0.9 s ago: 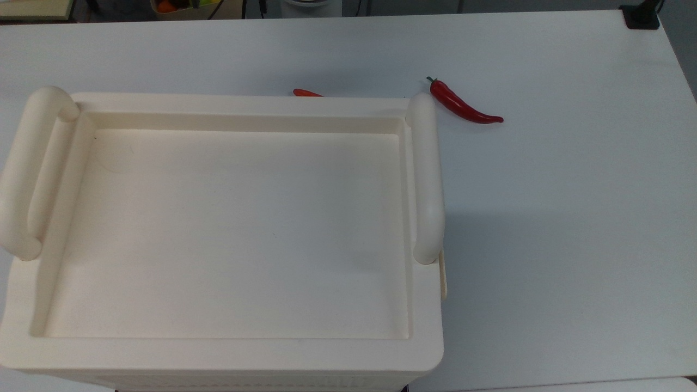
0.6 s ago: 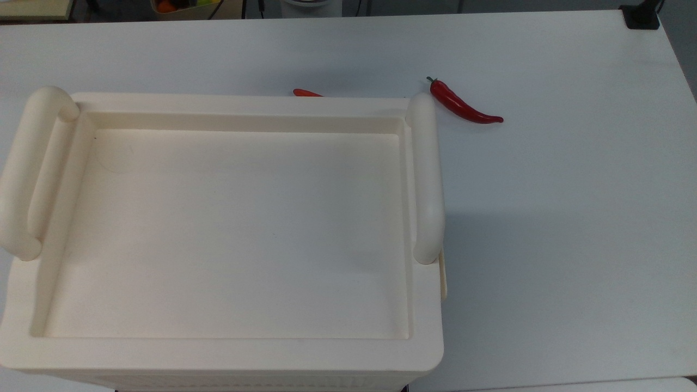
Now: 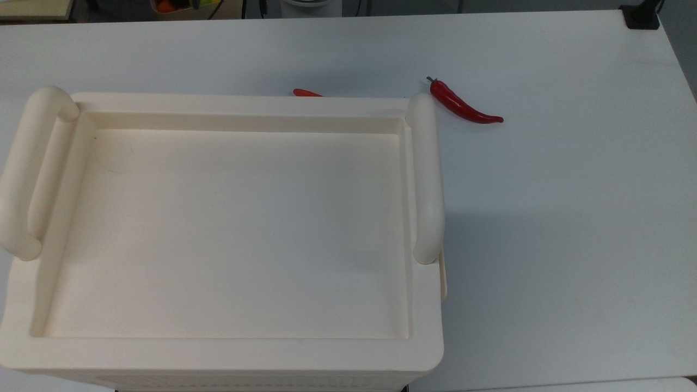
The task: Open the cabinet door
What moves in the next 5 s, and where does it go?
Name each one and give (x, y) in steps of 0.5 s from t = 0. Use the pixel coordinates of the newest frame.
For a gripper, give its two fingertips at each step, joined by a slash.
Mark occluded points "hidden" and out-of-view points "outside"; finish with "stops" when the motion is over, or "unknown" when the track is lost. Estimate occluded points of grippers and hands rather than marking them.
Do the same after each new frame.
cream plastic cabinet door: hidden hidden hidden hidden hidden hidden (260, 137) (258, 132) (253, 122) (249, 115) (228, 99)
gripper: (203, 3)/(265, 8) (248, 37)/(314, 40) (298, 95)/(368, 99) (322, 144)/(390, 148) (336, 153)/(375, 155) (357, 155)/(367, 155) (355, 134)/(365, 135) (312, 89)/(359, 95) (291, 29)/(366, 37) (312, 42)/(392, 47) (313, 71)/(384, 78)

